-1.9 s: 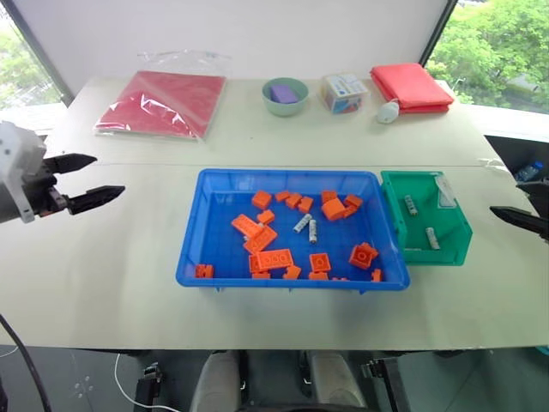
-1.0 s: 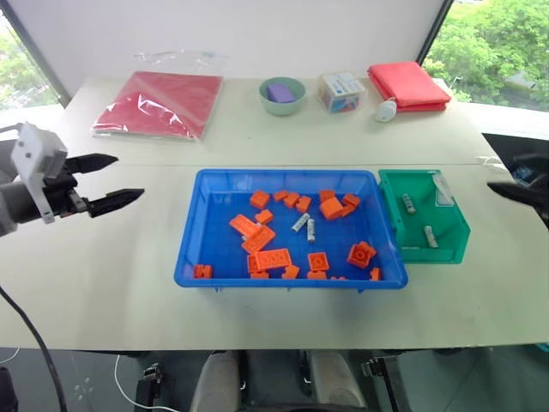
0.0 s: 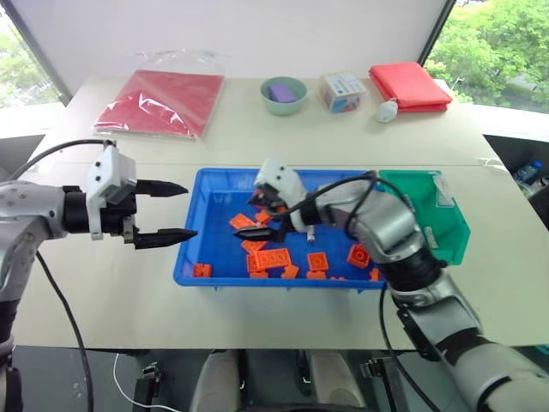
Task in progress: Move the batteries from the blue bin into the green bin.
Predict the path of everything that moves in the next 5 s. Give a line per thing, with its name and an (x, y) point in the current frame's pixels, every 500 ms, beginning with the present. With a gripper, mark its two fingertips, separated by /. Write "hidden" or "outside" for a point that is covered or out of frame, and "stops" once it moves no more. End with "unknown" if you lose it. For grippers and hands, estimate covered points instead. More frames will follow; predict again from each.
grey battery: hidden hidden hidden hidden (256, 227) hidden (250, 225) stops
long orange brick: (245, 227) (246, 226) (244, 225) (238, 219) (225, 212) (221, 243) stops
left gripper: (189, 191)/(198, 233) (192, 187)/(201, 229) (193, 188)/(202, 229) (194, 187)/(202, 229) (197, 183)/(206, 225) (202, 180)/(211, 222) (202, 180)/(211, 222) (202, 177)/(212, 219) (202, 176)/(212, 218) (200, 186)/(209, 229) (197, 194)/(206, 236)
right gripper: (247, 203)/(232, 233) (231, 201)/(224, 226) (230, 210)/(227, 230) (229, 210)/(229, 225) (225, 202)/(217, 220) (227, 230)/(222, 246) (259, 220)/(262, 230) (256, 220)/(253, 234) (238, 199)/(238, 237) (238, 203)/(244, 238) (237, 203)/(246, 238)

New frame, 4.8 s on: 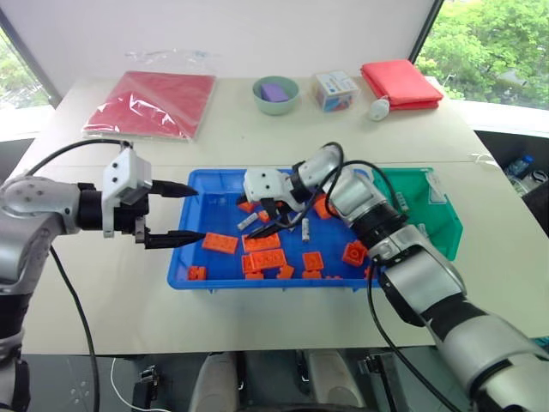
left gripper: (198, 193)/(207, 235) (195, 196)/(205, 237) (193, 196)/(203, 237) (192, 193)/(202, 234) (191, 189)/(200, 231) (191, 187)/(200, 229) (191, 186)/(201, 228) (193, 188)/(202, 230) (189, 192)/(199, 233) stops
right gripper: (236, 203)/(245, 238) (238, 204)/(248, 239) (239, 204)/(250, 239) (239, 200)/(249, 237) (239, 197)/(249, 234) (235, 197)/(245, 236) (236, 209)/(247, 251) (238, 213)/(248, 252) (243, 216)/(251, 242) (247, 220)/(252, 233) (247, 220)/(250, 230)

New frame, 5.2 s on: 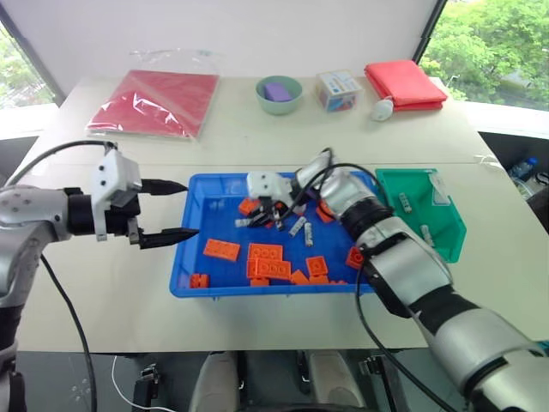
grey battery: (245, 222) (394, 160) (407, 213) hidden hidden hidden (421, 228) (417, 226) (414, 223) stops
grey battery: (298, 226) (301, 227) (300, 227) (301, 227) (301, 227) (300, 227) (387, 181) (407, 213) hidden hidden hidden
grey battery: (308, 234) (312, 235) (311, 234) (313, 235) (312, 235) (311, 235) (316, 237) (313, 236) (312, 235) (313, 235) (334, 237)
left gripper: (189, 189)/(200, 231) (199, 202)/(212, 240) (198, 195)/(210, 233) (203, 192)/(214, 231) (207, 191)/(218, 232) (208, 187)/(219, 228) (210, 189)/(221, 229) (216, 186)/(226, 226) (219, 185)/(229, 226) (219, 185)/(229, 226) (217, 181)/(226, 221)
right gripper: (246, 218)/(248, 227) (398, 160)/(393, 168) (432, 176)/(415, 191) (352, 190)/(332, 216) (310, 210)/(293, 235) (303, 223)/(291, 236) (388, 180)/(372, 189) (399, 168)/(372, 186) (356, 202)/(328, 221) (323, 227)/(306, 239) (349, 218)/(337, 229)

